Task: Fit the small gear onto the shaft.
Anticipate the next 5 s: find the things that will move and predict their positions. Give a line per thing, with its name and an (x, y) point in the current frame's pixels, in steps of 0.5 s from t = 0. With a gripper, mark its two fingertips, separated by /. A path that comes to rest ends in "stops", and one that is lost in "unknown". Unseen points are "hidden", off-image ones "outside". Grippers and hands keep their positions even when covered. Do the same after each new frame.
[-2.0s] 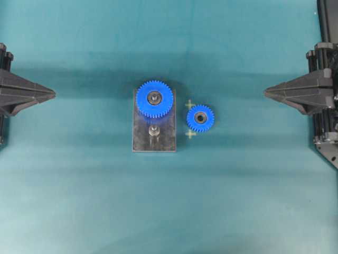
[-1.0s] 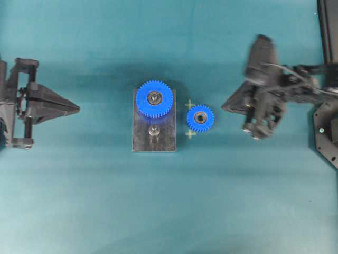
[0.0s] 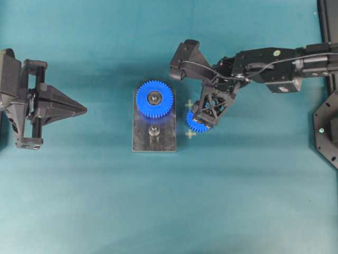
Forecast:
small blue gear: (200, 118) (200, 118) (200, 118) (193, 119) (170, 127) (154, 129) stops
left gripper: (87, 109)/(87, 111) (87, 109)/(87, 111) (85, 109)/(85, 111) (79, 108)/(79, 111) (77, 108)/(77, 111) stops
right gripper: (202, 115)/(199, 121) (202, 115)/(199, 121) (201, 115)/(199, 121) (195, 116)/(192, 122) (171, 124)/(169, 129) (155, 125)/(153, 131) (155, 125)/(153, 131) (155, 123)/(152, 131) (153, 118)/(150, 127) (152, 117)/(149, 127) (164, 127)/(162, 137)

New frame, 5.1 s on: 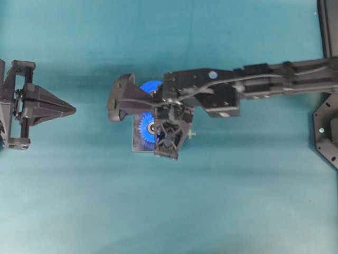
right gripper: (168, 130)/(166, 140) (151, 118)/(147, 129) (152, 119)/(149, 130) (156, 119)/(153, 130) (154, 122)/(151, 132) (152, 125)/(149, 134) (150, 128)/(147, 136) (151, 122)/(148, 131) (156, 121)/(153, 131) (170, 130)/(167, 140) (173, 128)/(170, 138)

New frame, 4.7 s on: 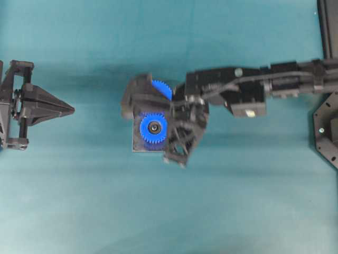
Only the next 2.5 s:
right gripper: (177, 135)/(174, 145) (170, 123)/(166, 133) (159, 129)/(156, 139) (150, 128)/(147, 138) (149, 125)/(146, 135) (148, 122)/(145, 131)

